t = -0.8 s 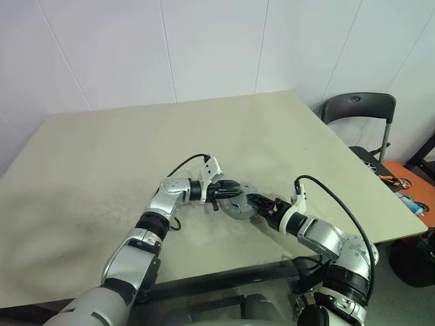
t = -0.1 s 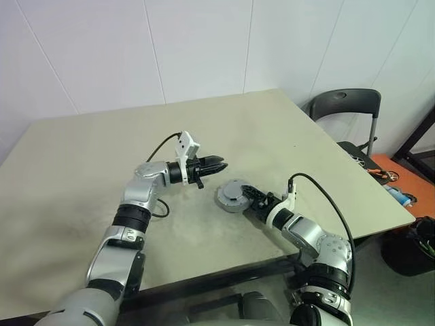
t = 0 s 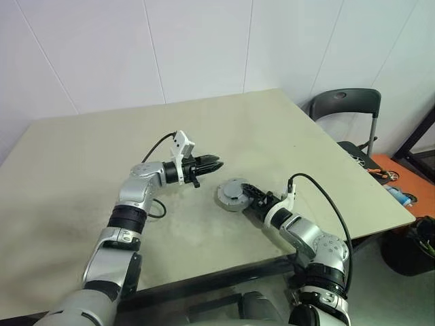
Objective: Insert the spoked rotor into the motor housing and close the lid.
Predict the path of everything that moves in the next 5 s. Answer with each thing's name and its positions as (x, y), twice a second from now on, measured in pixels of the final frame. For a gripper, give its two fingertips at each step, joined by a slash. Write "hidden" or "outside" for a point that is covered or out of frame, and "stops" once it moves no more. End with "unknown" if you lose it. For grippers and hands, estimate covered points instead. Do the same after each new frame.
gray round motor housing with lid: (235, 195) (234, 184) (233, 174) (230, 162) (221, 150) (215, 145) (211, 146) (211, 147) (210, 149) stops
left gripper: (220, 158)/(224, 163) (216, 159)/(220, 164) (212, 160)/(216, 165) (203, 157)/(207, 160) (176, 153)/(176, 157) (177, 147)/(175, 155) (194, 143)/(192, 155) (201, 141)/(201, 158) (209, 140)/(209, 160) stops
right gripper: (241, 184)/(241, 201) (241, 173)/(240, 190) (241, 163)/(239, 179) (239, 151)/(236, 168) (229, 139)/(228, 156) (222, 134)/(221, 152) (218, 134)/(217, 153) (218, 136)/(217, 154) (217, 137)/(217, 155) stops

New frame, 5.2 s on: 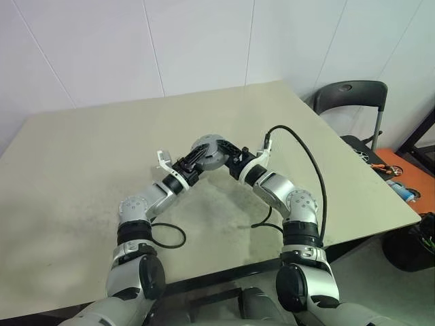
gray round motor housing with lid: (210, 152) (213, 149) (216, 150) (217, 150) (207, 144) (174, 133) (113, 156) (113, 168) (106, 176) stops
left gripper: (208, 144)/(207, 162) (208, 137)/(207, 155) (213, 138)/(211, 155) (215, 137)/(213, 155) (203, 133)/(202, 150) (171, 122)/(171, 139) (111, 145)/(113, 161) (114, 158)/(115, 175) (64, 170)/(64, 185) (76, 151)/(77, 165) (143, 140)/(150, 146)
right gripper: (217, 141)/(216, 158) (213, 141)/(215, 161) (215, 141)/(217, 162) (217, 141)/(220, 162) (224, 139)/(226, 158) (241, 139)/(243, 155) (228, 146)/(232, 162) (228, 151)/(233, 166) (225, 153)/(230, 168) (224, 154)/(229, 164) (223, 154)/(227, 159)

